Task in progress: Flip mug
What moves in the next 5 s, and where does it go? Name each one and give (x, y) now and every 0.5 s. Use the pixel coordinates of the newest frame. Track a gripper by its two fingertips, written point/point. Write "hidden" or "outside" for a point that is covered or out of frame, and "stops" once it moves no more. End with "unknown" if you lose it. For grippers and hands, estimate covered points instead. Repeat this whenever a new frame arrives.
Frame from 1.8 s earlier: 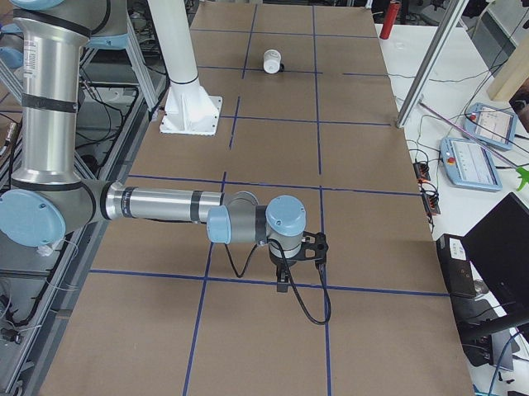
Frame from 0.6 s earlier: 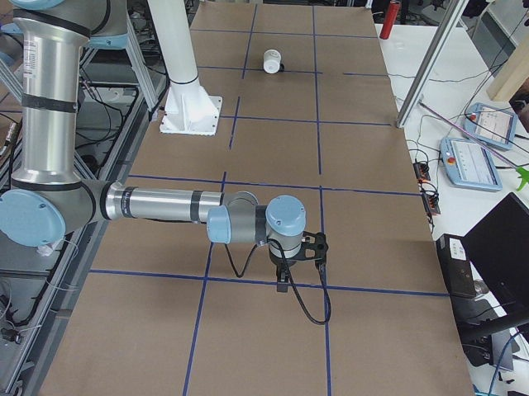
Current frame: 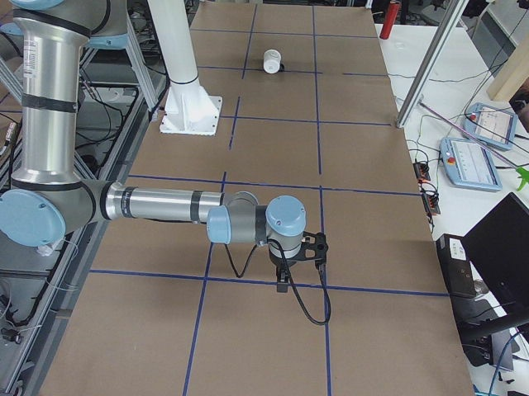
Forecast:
right gripper: outside outside outside (293, 32)/(297, 28) (288, 40)/(292, 34) (282, 48)/(287, 41) (277, 51)/(282, 44) (274, 53)/(279, 47) stops

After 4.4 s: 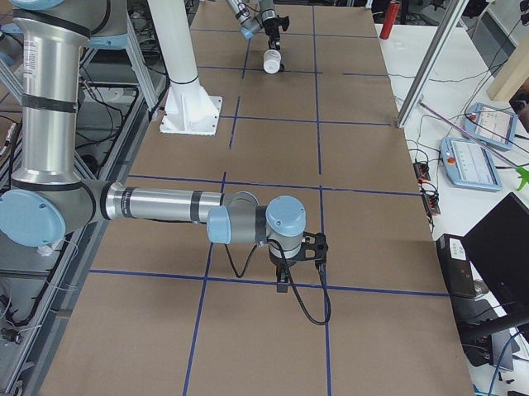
white mug with black handle: (273, 62) (273, 61) (273, 60) (274, 59) (279, 59) (285, 59) (289, 72) (291, 94) (291, 109) (285, 110) (284, 111)
right gripper: (275, 54)/(279, 50) (276, 54)/(278, 51) (276, 54)/(277, 51) (276, 54)/(277, 51) (282, 53)/(283, 51) (290, 52)/(291, 50) (295, 67)/(296, 64) (299, 92)/(299, 89) (300, 109)/(300, 106) (296, 111)/(296, 108) (296, 113)/(296, 110)

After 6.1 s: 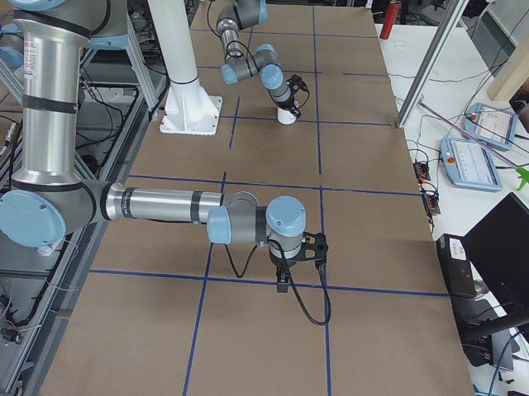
right gripper: (298, 116)/(298, 112) (296, 111)/(299, 106) (304, 84)/(306, 80) (313, 55)/(314, 51) (322, 26)/(322, 23) outside outside outside outside outside outside

